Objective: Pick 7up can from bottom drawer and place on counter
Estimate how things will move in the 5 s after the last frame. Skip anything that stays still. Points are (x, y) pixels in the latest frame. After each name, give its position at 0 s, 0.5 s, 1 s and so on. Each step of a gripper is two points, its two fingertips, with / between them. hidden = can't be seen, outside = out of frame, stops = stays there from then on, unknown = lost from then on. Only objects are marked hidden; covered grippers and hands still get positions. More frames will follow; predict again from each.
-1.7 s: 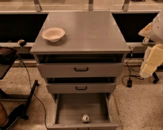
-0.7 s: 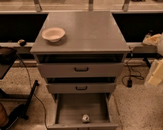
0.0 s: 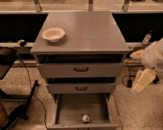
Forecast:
robot gripper: (130, 56)/(134, 92) (115, 74)/(119, 108) (111, 80)/(113, 113) (111, 81)/(113, 113) (112, 87)/(112, 117) (110, 88)/(112, 118) (108, 93)/(109, 120) (105, 94)/(105, 119) (97, 96)/(97, 118) (92, 100)/(92, 121) (90, 102)/(91, 122)

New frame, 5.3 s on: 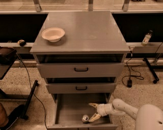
7up can: (86, 119) (86, 119) (86, 119) (86, 119) (86, 119) (85, 118) (85, 118) (86, 117) (86, 116) (87, 115) (89, 112)
robot gripper: (89, 104)/(89, 121) (85, 108)/(87, 119) (83, 108)/(85, 122) (82, 110)/(84, 124) (81, 111)/(83, 123) (81, 112)/(83, 122) (81, 113)/(83, 120) (82, 113)/(83, 120) (83, 111)/(84, 119) (84, 110)/(85, 118) (87, 107)/(88, 115)

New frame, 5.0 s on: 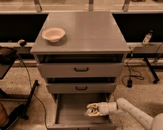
7up can: (89, 112) (92, 109) (94, 105) (101, 98) (110, 87) (116, 75) (117, 65) (114, 57) (111, 48) (107, 40) (104, 36)
robot gripper: (87, 107)/(88, 115) (89, 103)/(91, 112) (91, 99)/(93, 108) (100, 92)/(102, 101) (107, 80)/(109, 90) (111, 67)/(113, 77) (111, 56)/(114, 66) (107, 47)/(111, 57) (104, 36)/(106, 44) (101, 26)/(102, 33) (99, 22)/(99, 28)

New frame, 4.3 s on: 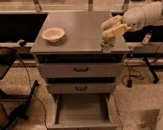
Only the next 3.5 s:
7up can: (108, 41) (105, 37) (102, 34) (99, 32) (96, 35) (94, 36) (93, 36) (92, 37)
robot gripper: (102, 27)/(103, 34) (100, 24)/(100, 30) (98, 20)/(97, 26) (95, 18)/(93, 23) (92, 20)/(90, 26) (90, 22)/(88, 27) (94, 20)/(89, 30) (97, 17)/(90, 34)

